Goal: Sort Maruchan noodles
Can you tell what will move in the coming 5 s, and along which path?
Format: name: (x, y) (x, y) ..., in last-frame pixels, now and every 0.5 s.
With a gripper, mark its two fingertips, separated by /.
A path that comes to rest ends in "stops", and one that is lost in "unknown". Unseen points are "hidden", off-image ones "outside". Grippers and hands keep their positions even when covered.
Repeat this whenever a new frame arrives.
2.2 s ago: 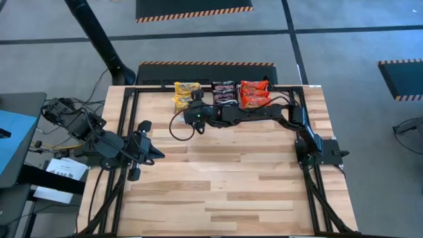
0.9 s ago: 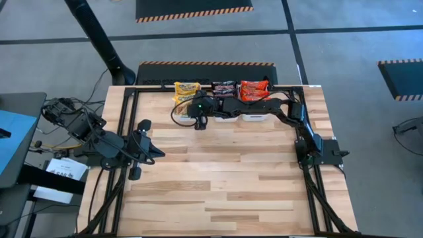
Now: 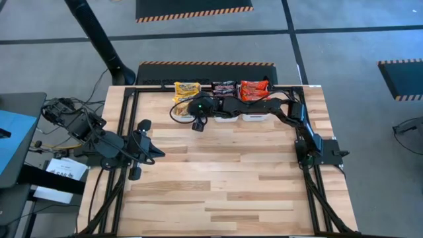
robot's right gripper: (190, 112)/(190, 112) (189, 114)/(189, 113) (189, 112)/(190, 111) (179, 116)/(179, 115) (181, 113)/(182, 113) (179, 117)/(179, 116) (182, 108)/(182, 108) (182, 114)/(183, 114) (178, 112)/(178, 111) (187, 105)/(188, 105) (187, 113)/(187, 112)

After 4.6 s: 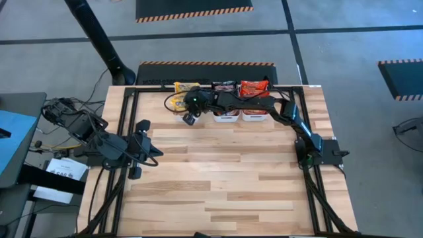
robot's left gripper: (163, 154)/(163, 154) (163, 153)/(163, 153) (163, 153)/(163, 153) (158, 149)/(158, 149) (156, 152)/(156, 152) (158, 160)/(158, 160) (158, 162)/(158, 162) (159, 164)/(159, 164) (161, 159)/(161, 159) (164, 151)/(164, 151) (165, 145)/(165, 145)
robot's right gripper: (187, 108)/(187, 107) (187, 112)/(188, 112) (187, 108)/(187, 108) (197, 111)/(197, 110) (213, 119)/(213, 118) (230, 130)/(230, 129) (245, 137)/(245, 136) (256, 140)/(256, 139) (264, 138)/(264, 137) (263, 138)/(263, 137) (260, 142)/(260, 141)

